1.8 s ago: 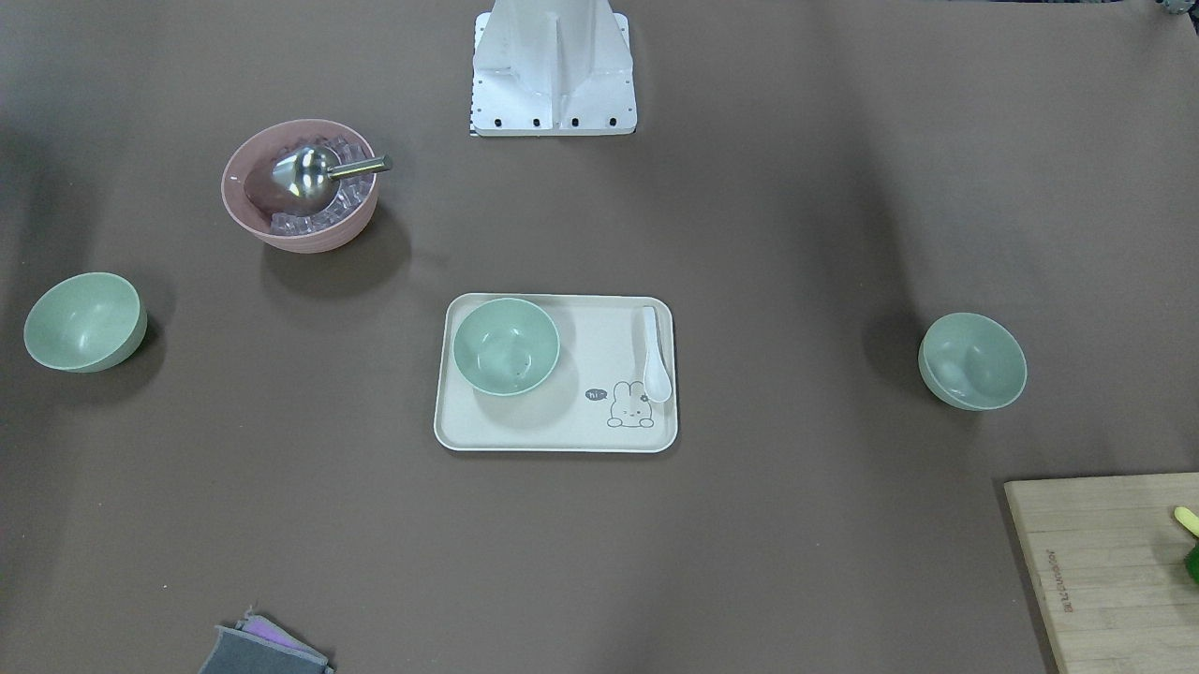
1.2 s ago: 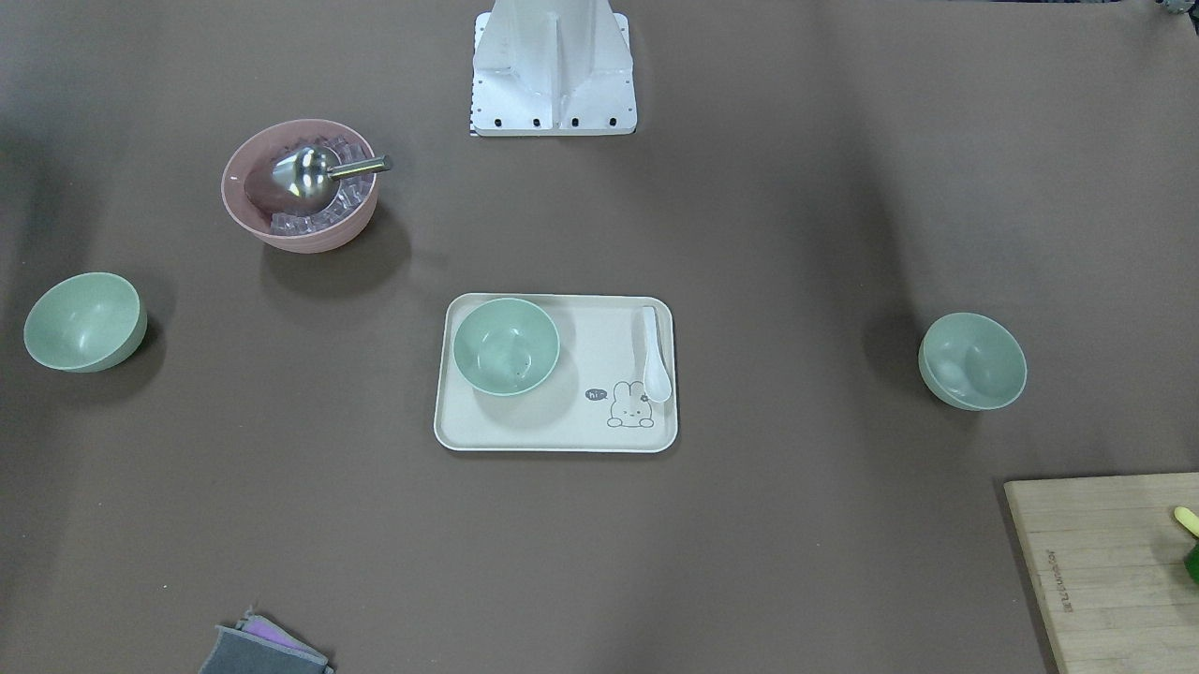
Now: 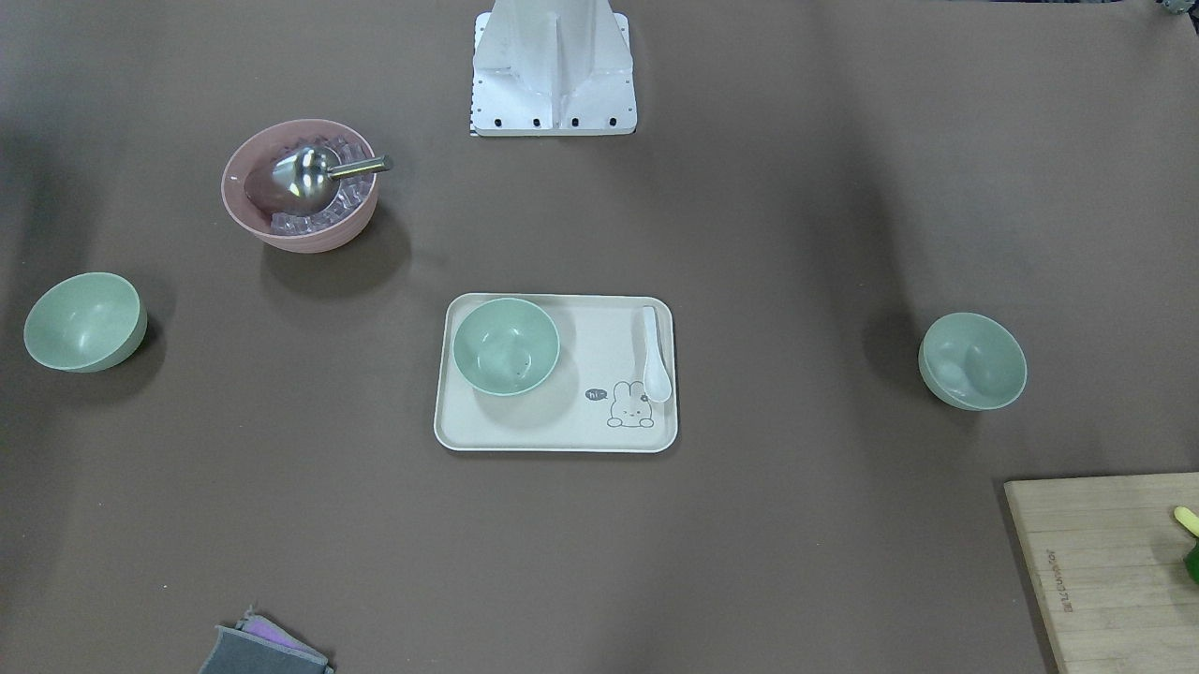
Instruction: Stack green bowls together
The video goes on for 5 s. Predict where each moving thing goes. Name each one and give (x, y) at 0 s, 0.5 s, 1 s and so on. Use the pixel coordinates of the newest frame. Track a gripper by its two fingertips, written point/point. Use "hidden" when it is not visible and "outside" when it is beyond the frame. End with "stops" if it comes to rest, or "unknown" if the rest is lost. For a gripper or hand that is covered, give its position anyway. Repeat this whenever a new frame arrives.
green bowl: (972, 361) (972, 361) (972, 361) (972, 361) (971, 361) (971, 361) (968, 355) (965, 346) (883, 359) (785, 376) (692, 391)
robot's left gripper: outside outside outside/(1150, 314) (1083, 377)/(1022, 368) (1053, 388)/(995, 380) (1017, 387)/(1000, 384) (995, 367)/(992, 367) (1004, 351)/(1002, 351) (953, 382)/(951, 382) (815, 391)/(813, 391) (735, 386)/(732, 386)
robot's right gripper: outside outside outside outside outside outside outside outside outside (34, 338)/outside (65, 330)/outside

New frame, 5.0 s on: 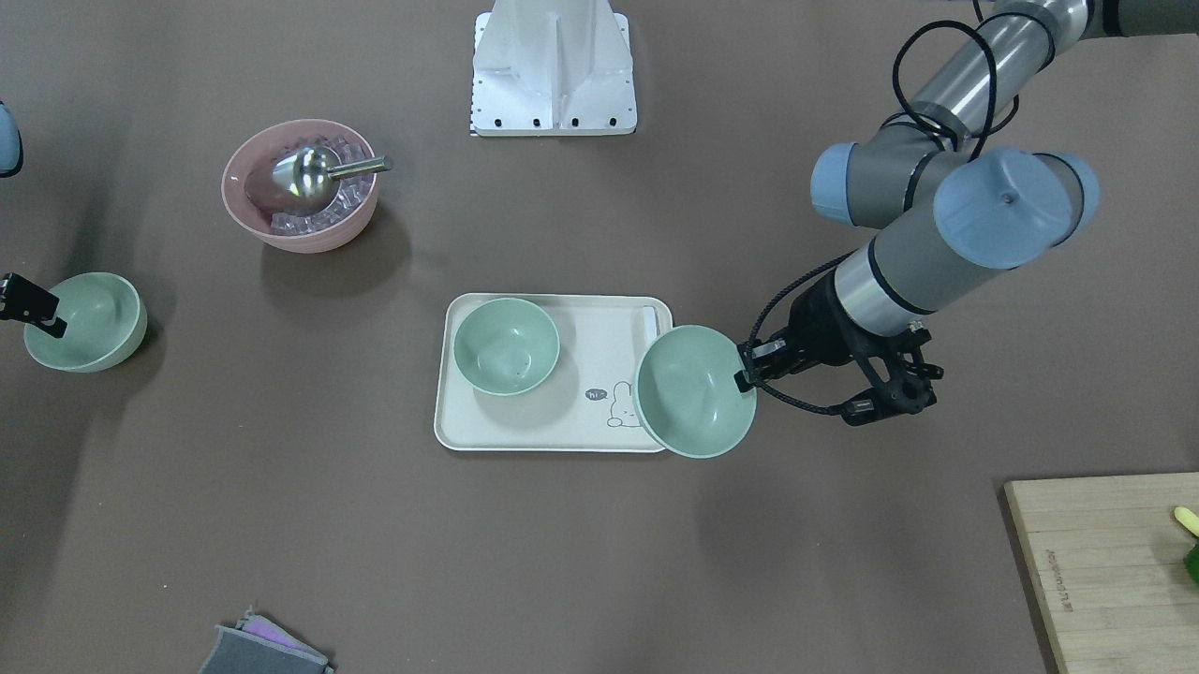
green bowl: (695, 391) (661, 385) (627, 378) (591, 361) (553, 335) (528, 322) (511, 318) (503, 321) (510, 333) (506, 342) (503, 347)
robot's left gripper: (739, 386)/(737, 386) (717, 383)/(714, 383) (671, 373)/(668, 373) (655, 368)/(653, 368) (605, 336)/(602, 336) (560, 317)/(557, 317) (546, 314)/(543, 314) (549, 322)/(546, 322) (556, 334)/(554, 334) (554, 348)/(551, 348) (551, 347)/(549, 347)
robot's right gripper: (64, 331)/outside (67, 327)/(13, 331) (48, 331)/(41, 331) (48, 323)/(45, 323) (41, 320)/(38, 320) (40, 327)/(37, 328) stops

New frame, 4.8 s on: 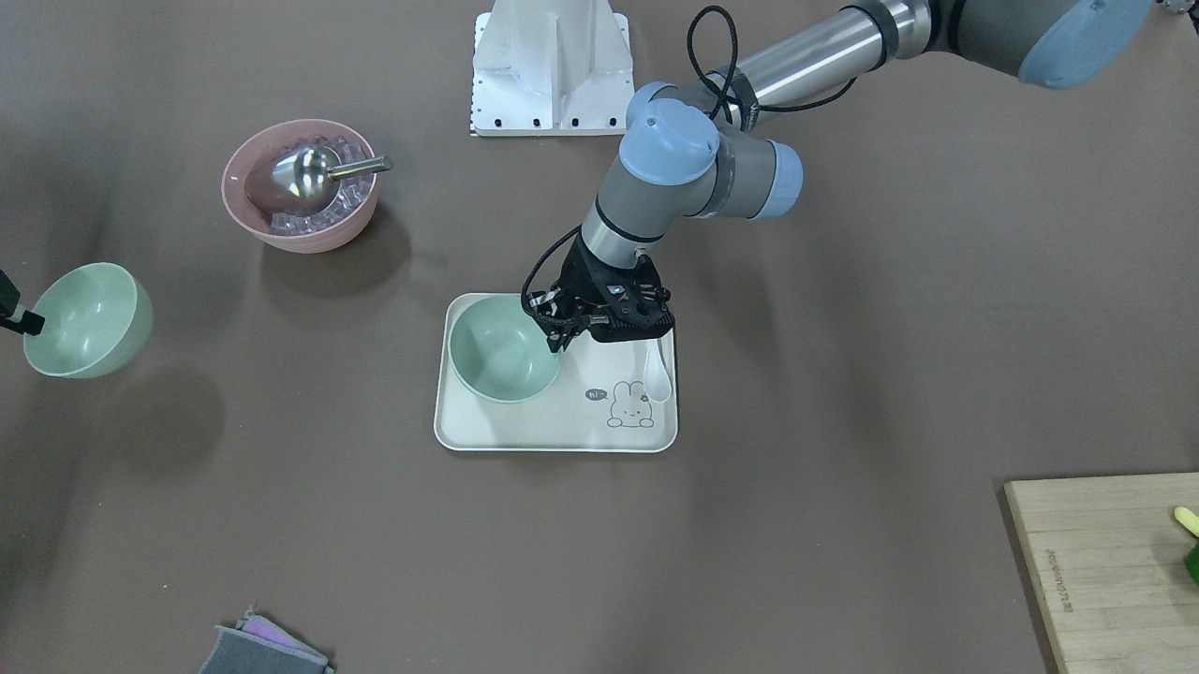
green bowl: (88, 320) (87, 320) (85, 320) (85, 319) (87, 317) (157, 315) (273, 311) (390, 308) (461, 307) (486, 312) (495, 322)
robot's left gripper: (553, 349)/(550, 349) (549, 342)/(546, 342) (550, 341)/(547, 341) (550, 340)/(547, 340) (575, 328)/(525, 331) (609, 318)/(545, 322) (694, 318)/(630, 319) (746, 326)/(682, 328) (753, 329)/(688, 331) stops
robot's right gripper: (43, 329)/(41, 330) (41, 329)/(38, 330) (40, 329)/(38, 329) (40, 329)/(37, 329) (39, 328)/(37, 329) (64, 326)/(62, 327) (199, 339)/(197, 340) (362, 330)/(359, 330) (421, 321)/(418, 322) (444, 317)/(441, 318) (443, 323)/(441, 323)

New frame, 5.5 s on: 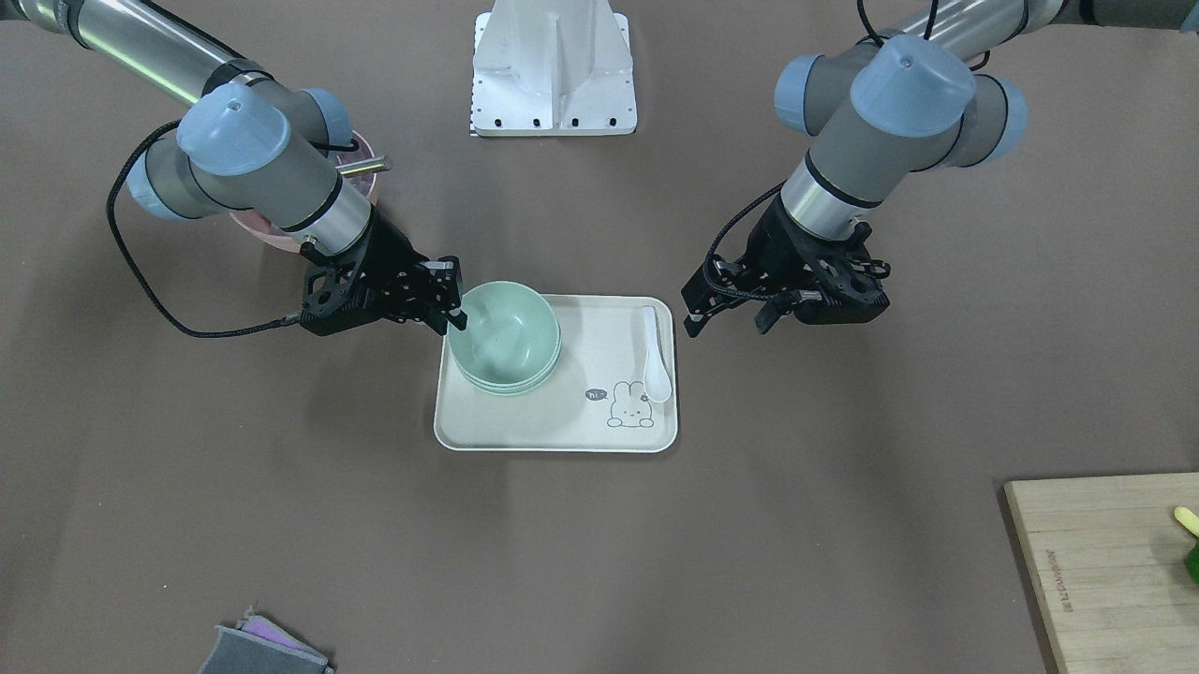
robot's left gripper: (754, 331)/(690, 333) (755, 333)/(691, 335) (766, 337)/(702, 339) (920, 357)/(850, 357) (1127, 316)/(1043, 323) outside outside outside outside outside outside
robot's right gripper: (467, 324)/(450, 329) (488, 308)/(429, 324) (404, 334)/(340, 345) (194, 394)/(111, 407) outside outside outside outside outside stops

